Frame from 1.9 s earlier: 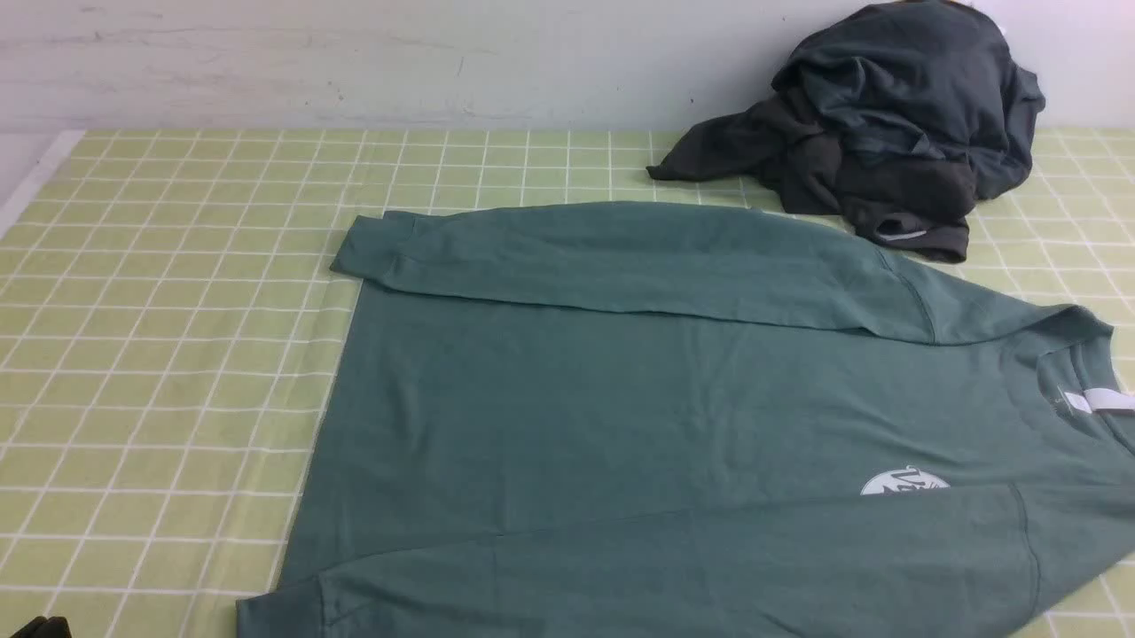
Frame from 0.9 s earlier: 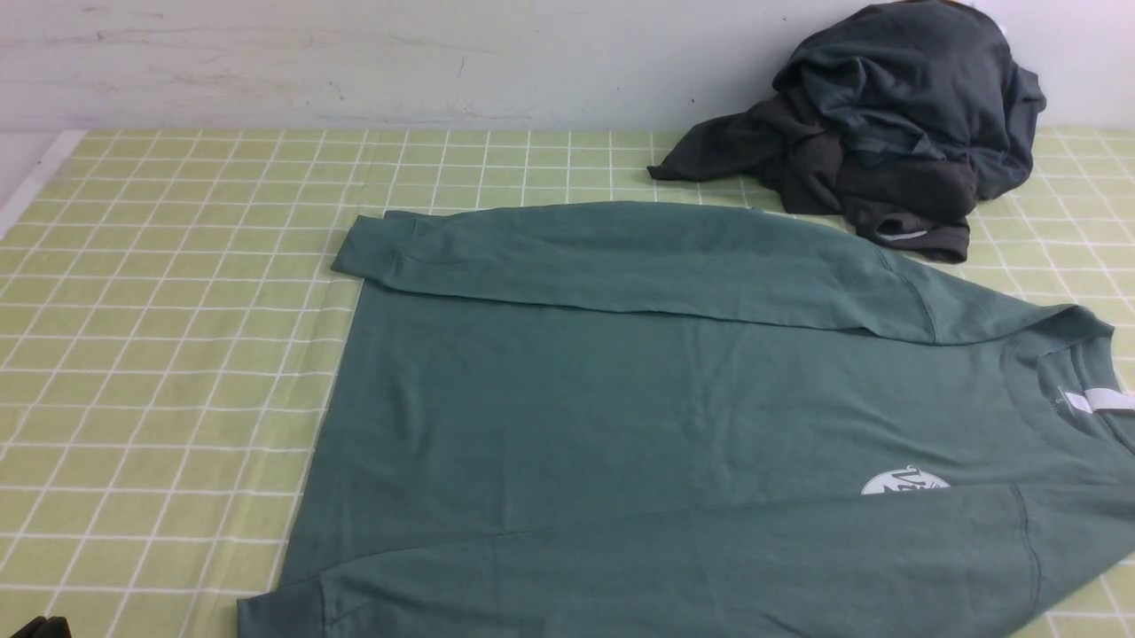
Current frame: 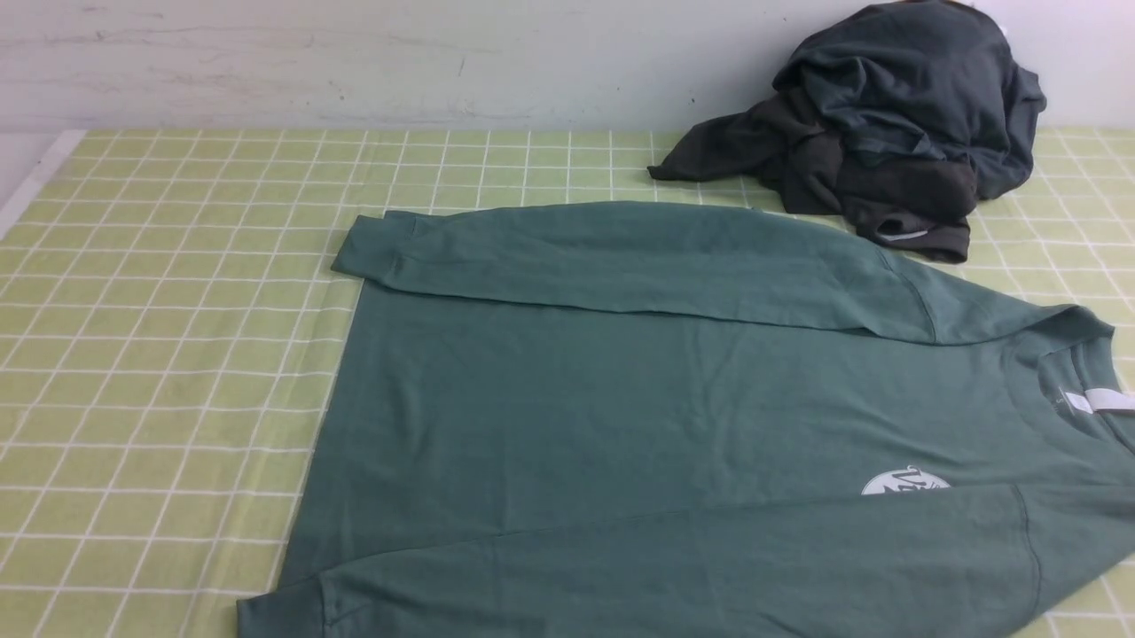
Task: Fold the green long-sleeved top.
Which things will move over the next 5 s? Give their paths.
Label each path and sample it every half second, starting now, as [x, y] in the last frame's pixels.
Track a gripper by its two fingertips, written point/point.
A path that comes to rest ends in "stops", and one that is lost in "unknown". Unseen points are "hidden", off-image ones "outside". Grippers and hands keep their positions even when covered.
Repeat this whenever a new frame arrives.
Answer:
robot's left gripper: outside outside outside outside [203, 601]/[258, 607] [262, 611]/[271, 612] [274, 396]/[276, 396] [327, 309]/[330, 310] [328, 239]/[368, 246] [356, 265]/[366, 265] [321, 105]/[324, 105]
robot's right gripper: outside outside outside [961, 570]/[961, 569] [923, 565]/[923, 565] stops

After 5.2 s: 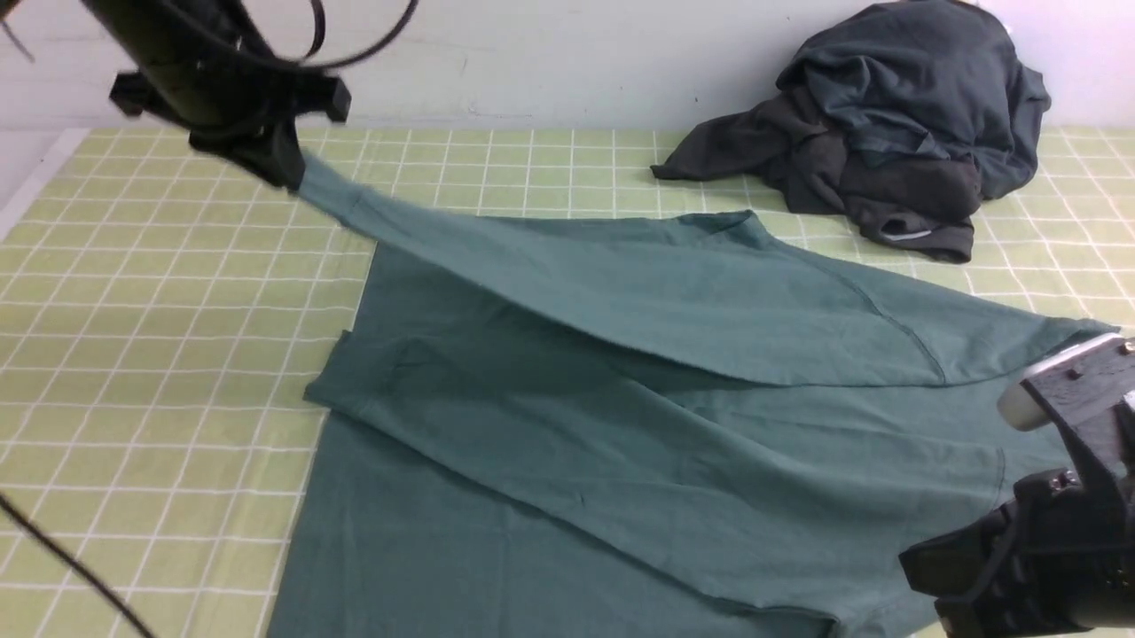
green long-sleeved top: [672, 438] [672, 445] [672, 445] [672, 445] [676, 438] [670, 440] [669, 441] [673, 444] [677, 400] [676, 323] [675, 324]
robot's left gripper: [298, 184]/[300, 184] [232, 446]/[276, 452] outside outside [280, 600]/[281, 601] [275, 629]/[276, 631] [278, 633]/[278, 634] outside [324, 363]/[325, 363] [373, 204]/[374, 204] [344, 188]/[385, 199]
robot's right gripper: [915, 567]/[915, 567] [910, 601]/[910, 601] [897, 619]/[897, 619] [872, 632]/[872, 632] [905, 564]/[906, 559] [1054, 621]/[1033, 567] [1033, 576]/[1019, 549] [1013, 595]/[1013, 593] [1018, 389]/[1019, 388] [944, 275]/[945, 274] [914, 266]/[937, 253]

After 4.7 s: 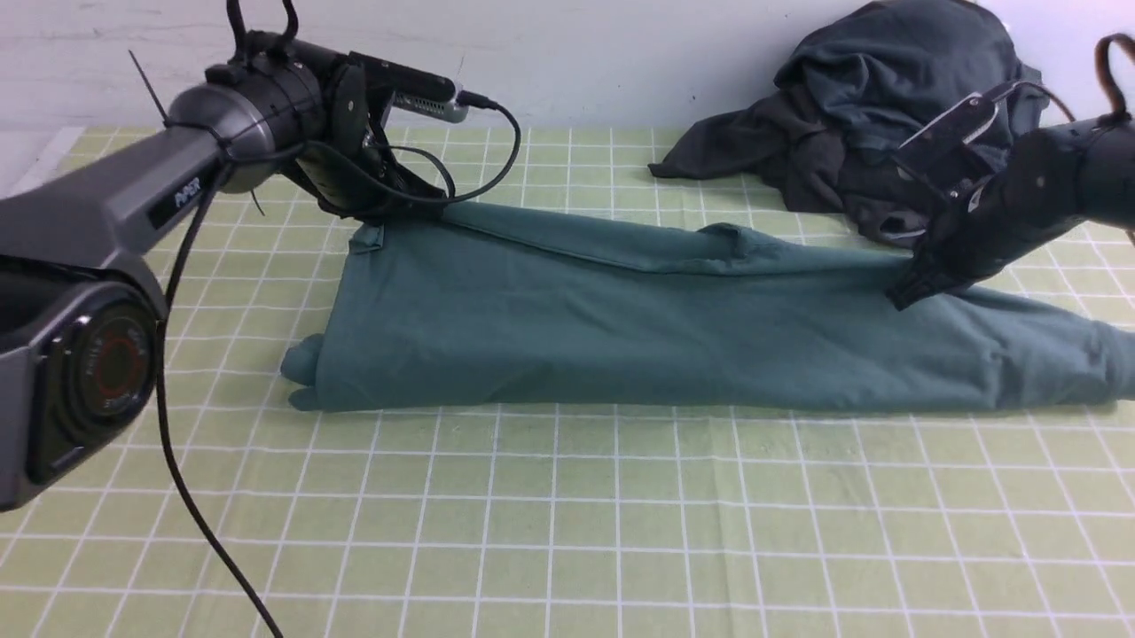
green long-sleeved top: [674, 321] [676, 326] [673, 324] [672, 322] [674, 323] [689, 322] [691, 322] [641, 325] [601, 327] stops
robot's left gripper: [383, 213]/[386, 214] [327, 157]/[373, 169] [469, 135]/[470, 135] [236, 254]/[236, 254] [119, 625]/[119, 625] [150, 575]/[150, 575] [132, 578]/[132, 578] [138, 549]/[138, 549] stops
robot's right gripper: [925, 280]/[927, 278] [904, 244]/[929, 235] [718, 309]/[718, 309] [830, 120]/[847, 115] [1068, 306]/[1133, 303] [1041, 382]/[1070, 387] outside [599, 142]/[601, 142] [438, 250]/[469, 242] [487, 287]/[497, 284] [402, 213]/[408, 211]

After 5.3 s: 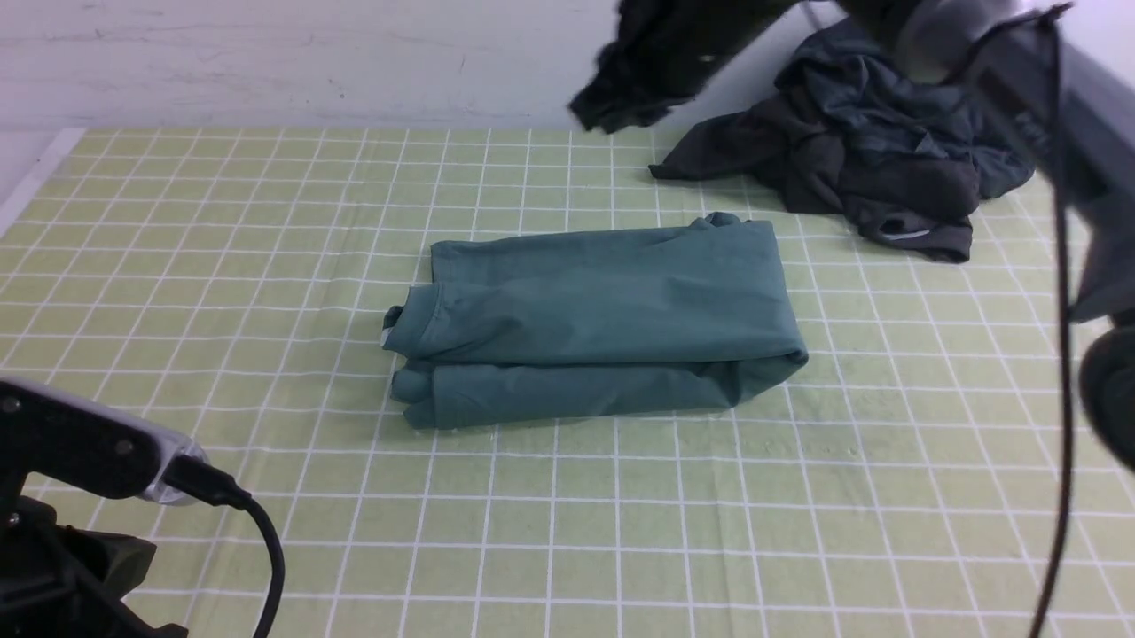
robot's left gripper: [133, 561]/[133, 561] [124, 555]/[124, 555] [26, 500]/[26, 500] [20, 542]/[20, 542] [22, 543]/[22, 543] [21, 547]/[21, 547] [21, 550]/[21, 550] [21, 550]/[21, 550] [21, 550]/[21, 550] [24, 553]/[24, 553] [21, 632]/[21, 632]
robot's right gripper: [606, 125]/[614, 120] [782, 387]/[783, 387] [890, 73]/[890, 73] outside outside outside outside outside outside stops

